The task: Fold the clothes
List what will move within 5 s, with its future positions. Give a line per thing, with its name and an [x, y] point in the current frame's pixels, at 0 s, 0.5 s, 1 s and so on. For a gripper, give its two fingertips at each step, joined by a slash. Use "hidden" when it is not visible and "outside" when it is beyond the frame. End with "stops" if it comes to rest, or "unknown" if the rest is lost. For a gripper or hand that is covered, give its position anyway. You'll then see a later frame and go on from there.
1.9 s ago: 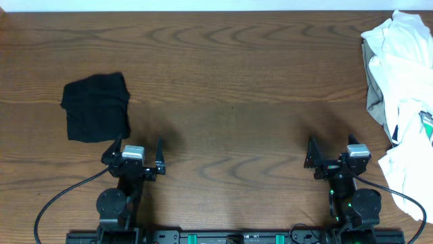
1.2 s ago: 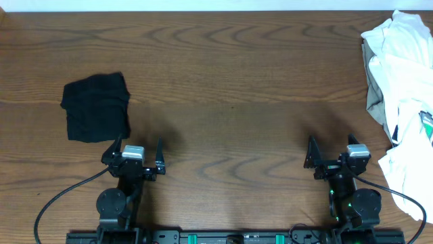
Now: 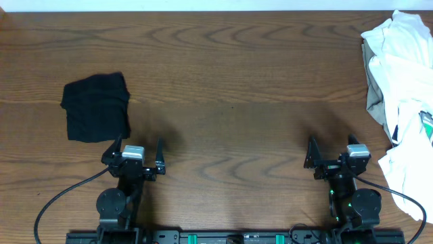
robot's left gripper: [123, 135]/[160, 140] [123, 135]/[160, 140] [123, 135]/[160, 140] [123, 137]/[159, 139] [120, 131]/[156, 130] [139, 130]/[172, 132] stops
robot's right gripper: [311, 136]/[347, 135] [311, 136]/[347, 135] [311, 137]/[347, 135] [313, 140]/[349, 141] [327, 139]/[365, 145] [328, 137]/[365, 148] [361, 149]/[392, 172] [367, 155]/[391, 178] [371, 150]/[391, 174] [385, 163]/[397, 180] [389, 174]/[389, 174]

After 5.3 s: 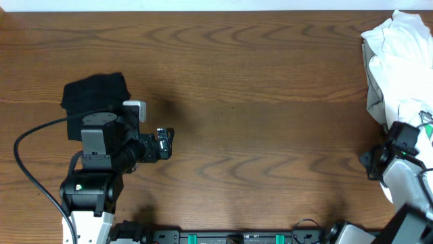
white T-shirt with robot print: [408, 110] [396, 100] [355, 97] [341, 98] [338, 99] [338, 99] [332, 98] [323, 95] [252, 94] stops
robot's left gripper: [140, 129]/[173, 131] [140, 126]/[173, 128] [140, 126]/[173, 127] [143, 124]/[176, 126] [209, 127]/[236, 131] [238, 146]/[264, 141] [258, 142]/[265, 140] [227, 125]/[227, 125] [136, 98]/[159, 83] [200, 144]/[226, 136] [222, 149]/[247, 136]
robot's right gripper: [378, 163]/[378, 163] [310, 121]/[310, 121] [238, 105]/[238, 105] [258, 91]/[289, 94] [324, 112]/[363, 120] [339, 120]/[378, 131] [338, 121]/[377, 132] [340, 123]/[379, 134] stops

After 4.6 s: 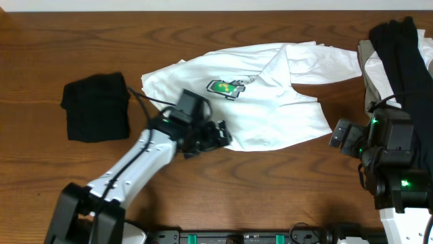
white T-shirt with robot print: [249, 94] [249, 94] [248, 94] [225, 107] [216, 112] [216, 112] [216, 112] [214, 113] [211, 112] stops
robot's left gripper: [207, 148]/[235, 140] [223, 145]/[246, 133] [223, 143]/[224, 143] [143, 155]/[155, 147] [161, 170]/[181, 159] [170, 193]/[191, 176] [182, 179]/[191, 170] [176, 179]/[176, 179] [148, 153]/[149, 153] [142, 154]/[142, 153] [140, 152]/[140, 151]
robot's right gripper: [340, 124]/[379, 136] [340, 125]/[379, 137] [340, 125]/[379, 137] [334, 126]/[372, 137] [329, 128]/[366, 138] [329, 129]/[366, 139] [329, 129]/[366, 139] [327, 127]/[364, 137] [311, 113]/[342, 120] [304, 106]/[332, 112] [318, 99]/[345, 110]

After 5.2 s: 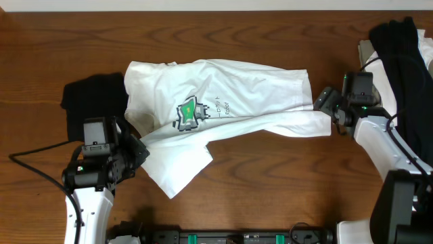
white T-shirt with robot print: [208, 112] [208, 112] [208, 112] [208, 110] [225, 124] [247, 141] [249, 134] [251, 64] [264, 35] [264, 70] [264, 97]
robot's left gripper: [140, 151]/[140, 150] [139, 151]/[140, 151] [139, 151]/[140, 150] [138, 150]/[139, 149] [112, 118]/[113, 118] [91, 109]/[92, 108] [127, 49]/[128, 48] outside [166, 58]/[167, 58] [179, 141]/[179, 141] [170, 149]/[170, 148]
robot's right gripper: [322, 97]/[347, 112] [316, 107]/[334, 120] [323, 109]/[327, 111] [331, 110]/[331, 110] [401, 100]/[401, 100] outside [397, 67]/[397, 67] outside [418, 82]/[418, 82] [379, 145]/[379, 145] [376, 152]/[376, 152]

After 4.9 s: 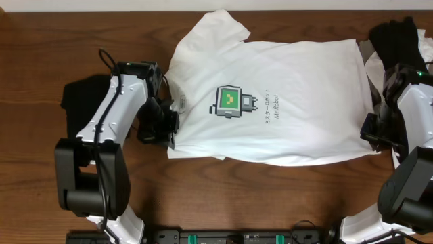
white T-shirt with robot print: [265, 98] [263, 95] [261, 92] [261, 89] stops
robot's left gripper: [172, 147]/[173, 147] [167, 141]/[168, 141] [173, 101]/[173, 101] [172, 91]/[173, 91] [166, 89]/[181, 88] [163, 108]/[180, 106] [165, 121]/[180, 119] [175, 124]/[189, 124] [187, 123]/[188, 123] [188, 83]/[189, 83] [176, 88]/[193, 89]
robot's right gripper: [377, 151]/[377, 151] [376, 150]/[376, 150] [375, 123]/[375, 123] [377, 111]/[377, 111] [368, 101]/[389, 112] [366, 106]/[384, 116] [351, 125]/[369, 135] stops

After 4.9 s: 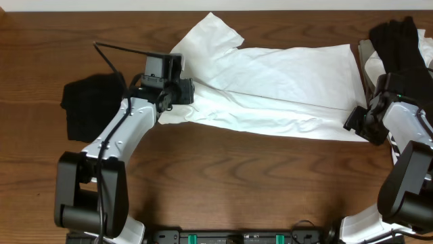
white T-shirt with robot print: [262, 85] [262, 85] [262, 85] [261, 85] [260, 85] [250, 87] [248, 90] stops
robot's left gripper: [177, 87]/[194, 88] [173, 96]/[190, 96] [175, 91]/[178, 91] [196, 87]/[196, 87] [181, 89]/[183, 88] [171, 108]/[174, 108] stops
robot's right gripper: [350, 127]/[367, 137] [350, 127]/[368, 137] [350, 127]/[368, 137] [349, 127]/[368, 137] [349, 128]/[367, 138] [348, 126]/[366, 136] [342, 114]/[357, 123] [341, 107]/[355, 114] [347, 106]/[347, 106] [361, 103]/[361, 103] [356, 105]/[364, 111]

